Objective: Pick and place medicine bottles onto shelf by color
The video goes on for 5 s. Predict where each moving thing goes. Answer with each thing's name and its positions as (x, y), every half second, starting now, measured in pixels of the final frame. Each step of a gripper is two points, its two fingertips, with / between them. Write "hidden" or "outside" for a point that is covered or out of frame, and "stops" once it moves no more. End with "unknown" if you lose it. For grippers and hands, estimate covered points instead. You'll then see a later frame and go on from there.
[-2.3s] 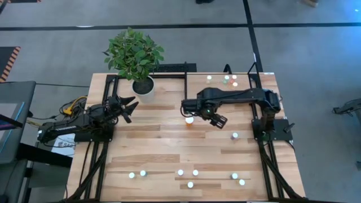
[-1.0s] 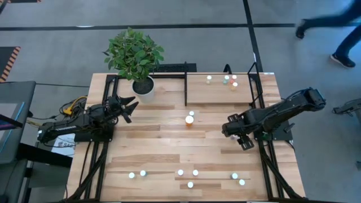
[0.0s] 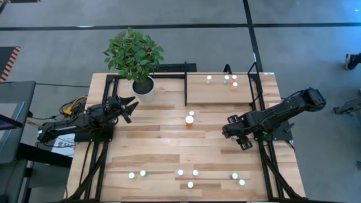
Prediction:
purple bottle with white cap: (234, 136) (232, 135) (228, 130) (231, 114) (239, 101) (243, 96) (238, 93) (233, 90) (228, 90) (224, 88) (225, 87)
robot's right gripper: (233, 132)/(236, 139) (232, 132)/(234, 137) (228, 128)/(230, 132) (230, 111)/(233, 115) (237, 99)/(240, 103) (240, 94)/(243, 98) (236, 88)/(239, 92) (230, 90)/(234, 93) (226, 89)/(230, 92) (222, 85)/(226, 89) (223, 84)/(227, 88)

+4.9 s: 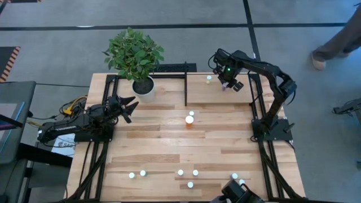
robot's right gripper: (223, 84)/(227, 88) (222, 83)/(229, 88) (223, 76)/(230, 82) (228, 85)/(236, 90) (232, 100)/(240, 106) (236, 140)/(245, 144) (233, 159)/(242, 162) (229, 167)/(239, 170) (231, 173)/(241, 173) (232, 175)/(241, 174) (229, 176)/(238, 175)

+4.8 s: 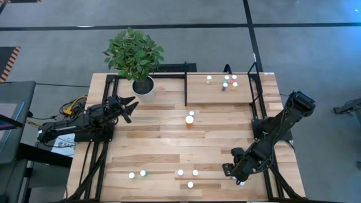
dark purple bottle with white cap: (234, 176) hidden hidden hidden hidden hidden (228, 111) (228, 105) (230, 98) (230, 95) (230, 94)
robot's right gripper: (231, 176)/(239, 174) (229, 177)/(237, 175) (229, 179)/(237, 177) (229, 179)/(234, 178) (230, 166)/(235, 165) (231, 139)/(236, 140) (226, 113)/(230, 117) (226, 102)/(228, 107) (228, 95)/(230, 100) (227, 93)/(229, 97) (227, 92)/(230, 97)

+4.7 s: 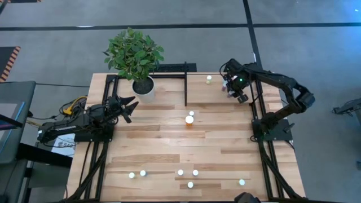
robot's right gripper: (227, 92)/(230, 96) (226, 92)/(231, 98) (230, 89)/(237, 96) (233, 104)/(241, 111) (238, 145)/(249, 149) (241, 174)/(251, 180) (235, 183)/(245, 189) (236, 183)/(245, 187) (237, 183)/(242, 185) (235, 165)/(240, 168) (235, 130)/(239, 133)

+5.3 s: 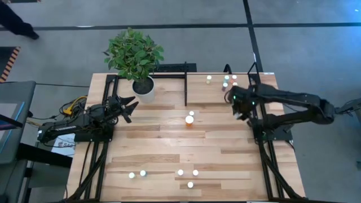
light green bottle with white cap: (237, 116) (240, 104) (239, 97) (238, 94) (237, 94) (234, 98) (237, 101) stops
robot's right gripper: (233, 114)/(236, 119) (238, 102)/(241, 106) (238, 94)/(240, 98) (236, 93)/(238, 97) (235, 93)/(237, 97) (235, 92)/(239, 97) (238, 93)/(241, 98) (241, 95)/(244, 101) (239, 98)/(241, 102) (237, 98)/(239, 102) (235, 98)/(239, 104)

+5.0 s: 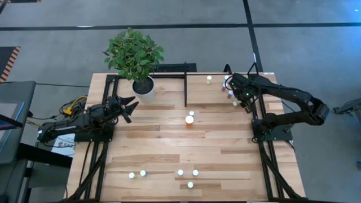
light green bottle with white cap: (238, 102) (238, 102) (238, 102) (238, 102) (238, 102) (237, 103) (237, 104) (235, 103) (227, 108) (216, 125) (211, 145)
robot's right gripper: (235, 98)/(239, 104) (235, 97)/(240, 105) (234, 100)/(240, 107) (235, 99)/(240, 106) (235, 99)/(240, 106) (236, 99)/(240, 104) (235, 101)/(238, 105) (234, 101)/(237, 104) (225, 106)/(227, 109) (212, 121)/(214, 124) (206, 145)/(209, 148)

